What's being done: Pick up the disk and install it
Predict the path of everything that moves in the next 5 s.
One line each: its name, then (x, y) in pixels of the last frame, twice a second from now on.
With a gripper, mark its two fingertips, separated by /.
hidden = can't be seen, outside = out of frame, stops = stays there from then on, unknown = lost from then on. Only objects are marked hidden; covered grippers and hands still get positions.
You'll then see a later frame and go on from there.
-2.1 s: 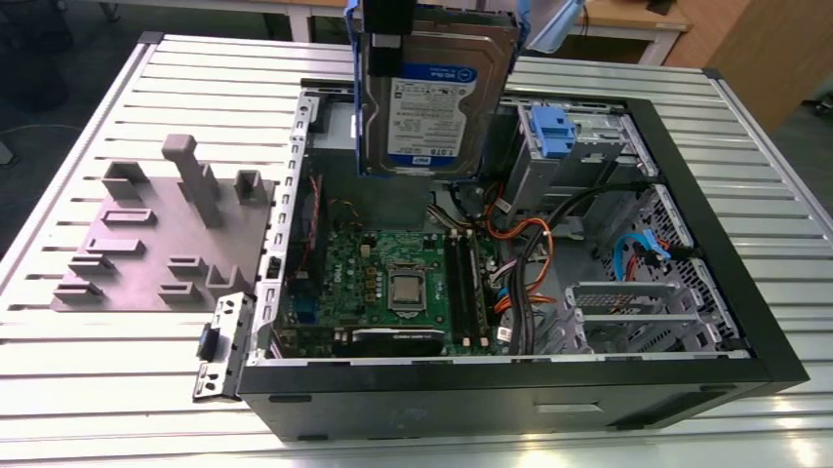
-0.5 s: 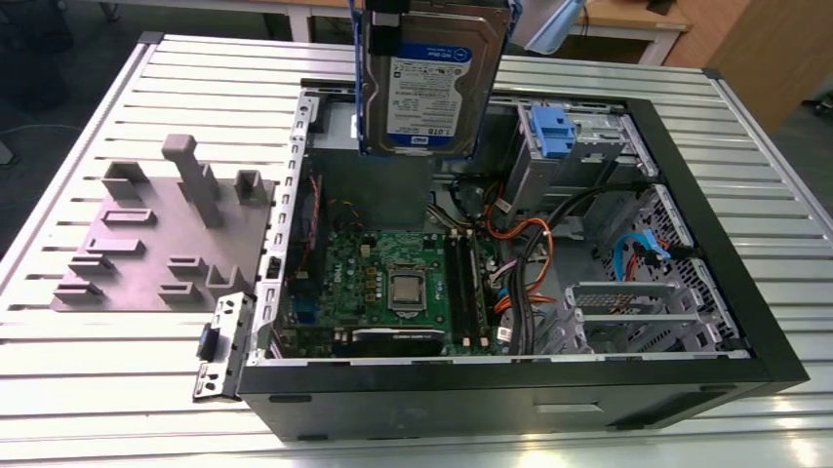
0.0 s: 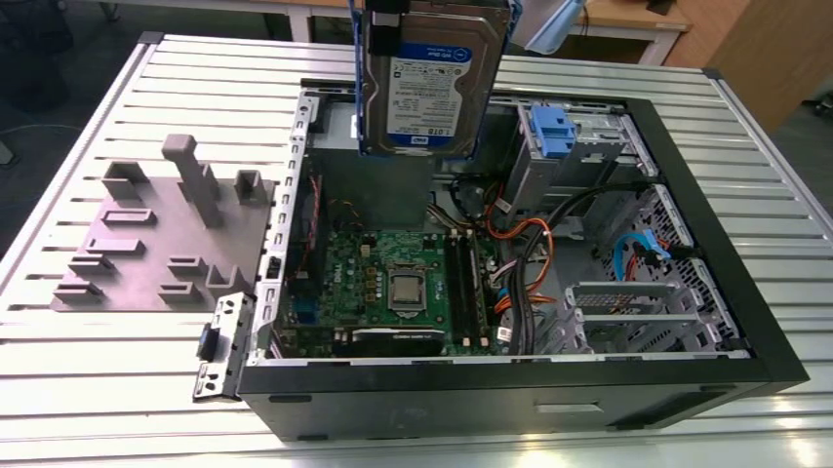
hard disk in blue caddy: (429, 72) (429, 72) (429, 73) (429, 73) (429, 73) (429, 73) (431, 77) (432, 82) (438, 88) (448, 95) (453, 107)
gripper: (389, 33)/(388, 53) (389, 33)/(388, 54) (389, 33)/(388, 54) (389, 34)/(388, 54) (389, 34)/(388, 54) (389, 34)/(388, 54) (389, 37)/(388, 57) (389, 40)/(388, 61) (389, 51)/(389, 73) (407, 54)/(407, 76) (411, 61)/(412, 84)

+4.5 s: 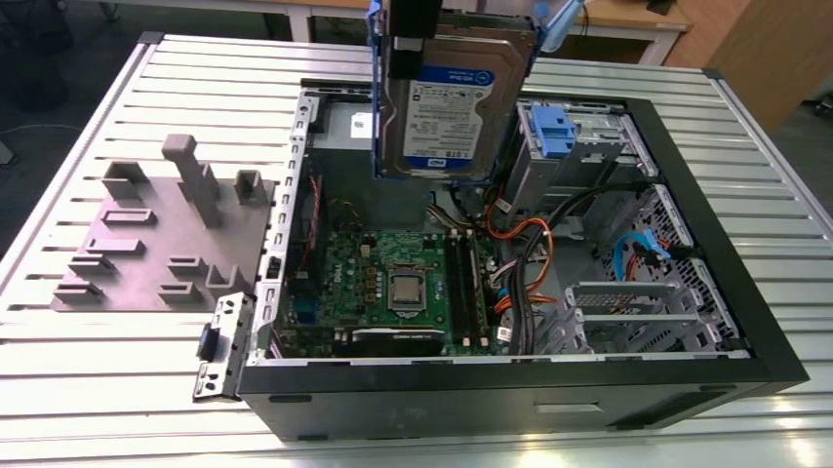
hard disk in blue caddy: (448, 95) (453, 107) (458, 119) (459, 122) (459, 123) (459, 123) (459, 124) (460, 126) (465, 129) (471, 133) (480, 134)
gripper: (407, 54)/(407, 76) (411, 61)/(412, 84) (412, 77)/(413, 101) (413, 80)/(413, 105) (413, 80)/(413, 105) (413, 82)/(413, 107) (413, 82)/(413, 107) (413, 84)/(414, 109) (413, 89)/(414, 115) (424, 91)/(425, 117) (452, 93)/(455, 119)

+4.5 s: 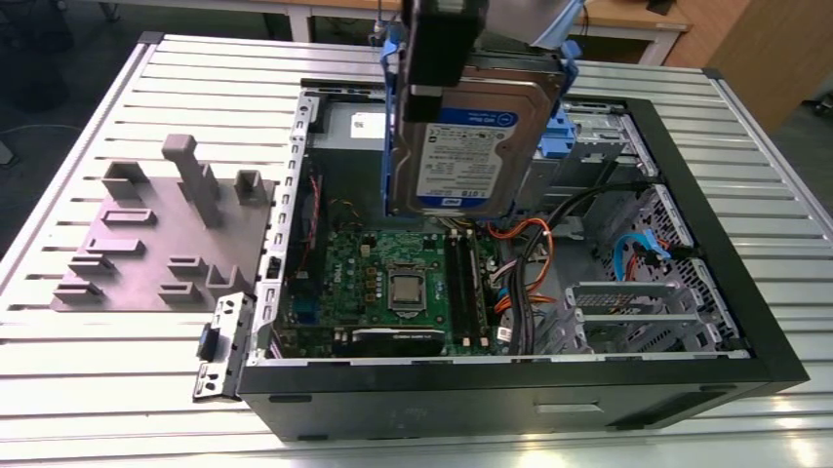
hard disk in blue caddy: (471, 133) (480, 134) (488, 135) (497, 136) (505, 137) (511, 143) (523, 149) (529, 160) (535, 171) (551, 178) (567, 186)
gripper: (424, 91)/(425, 117) (452, 93)/(455, 119) (458, 93)/(461, 119) (458, 93)/(462, 119) (459, 95)/(462, 121) (463, 101)/(467, 128) (477, 106)/(481, 134) (482, 116)/(487, 145) (485, 128)/(491, 158) (501, 135)/(507, 165) (527, 137)/(535, 167)

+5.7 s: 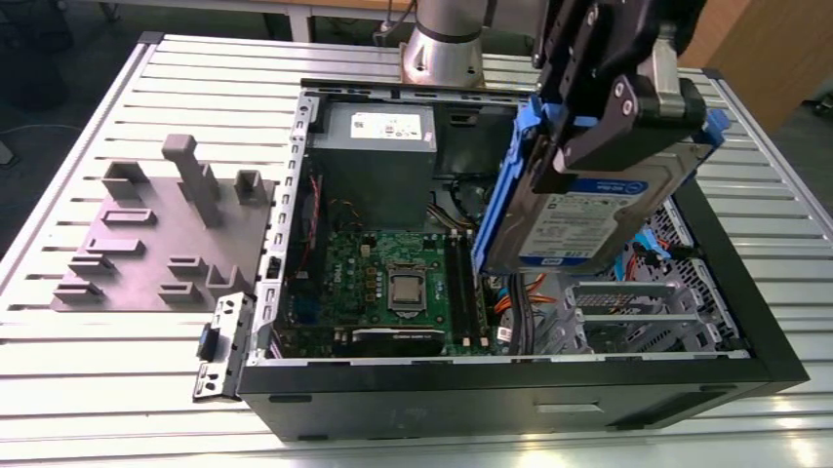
hard disk in blue caddy: (588, 196) (607, 207) (630, 214) (654, 219) (671, 224) (685, 228) (692, 231) (697, 235) (695, 237) (693, 240) (691, 243)
gripper: (541, 153)/(550, 185) (557, 163)/(567, 196) (587, 168)/(599, 200) (612, 176)/(625, 209) (630, 185)/(644, 218) (648, 189)/(663, 222) (658, 192)/(673, 224) (666, 197)/(681, 229) (666, 202)/(682, 234) (664, 205)/(679, 237) (662, 208)/(677, 240)

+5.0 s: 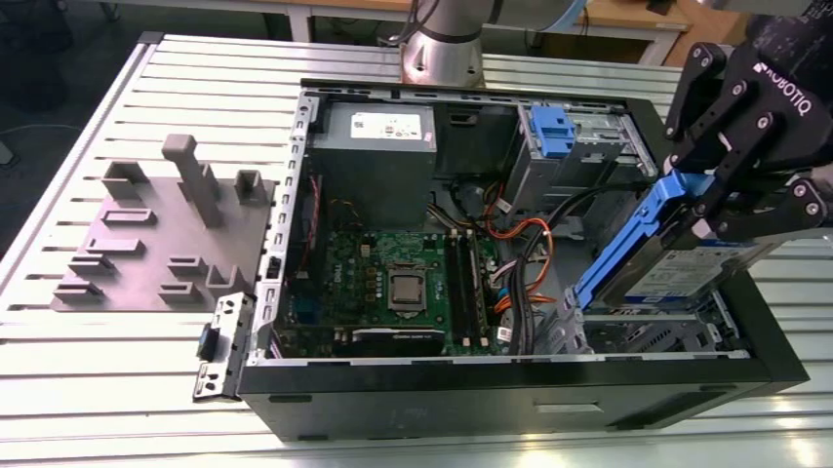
hard disk in blue caddy: (691, 243) (688, 247) (684, 250) (681, 253) (665, 267) (642, 288) (619, 309) stops
gripper: (662, 208)/(677, 240) (659, 213)/(674, 244) (656, 218)/(670, 249) (650, 225)/(664, 256) (648, 228)/(661, 259) (648, 228)/(661, 259) (641, 230)/(657, 269) (636, 240)/(650, 273) (635, 258)/(638, 268) (631, 269)/(631, 269) (626, 274)/(626, 275)

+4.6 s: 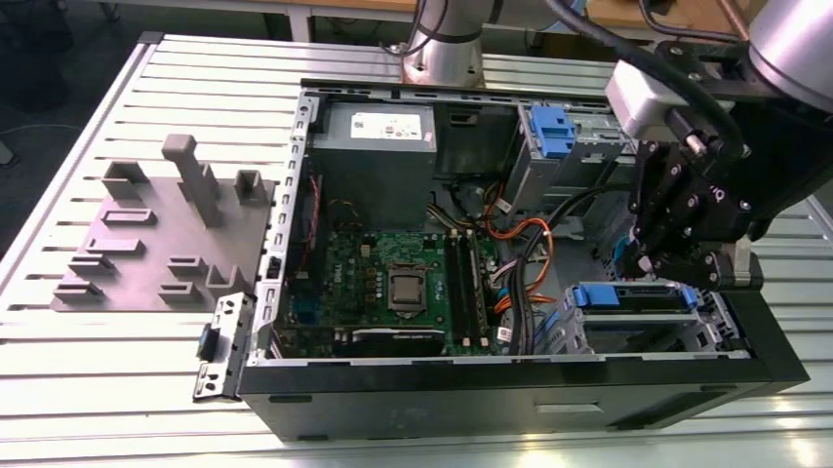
gripper: (630, 270)/(630, 270) (625, 276)/(625, 276) (621, 280)/(622, 280) (620, 281)/(621, 282) (620, 281)/(621, 282) (620, 281)/(621, 282) (633, 281)/(634, 282) (651, 280)/(651, 280) (666, 277)/(666, 277) (679, 272)/(679, 273) (686, 265)/(686, 265)

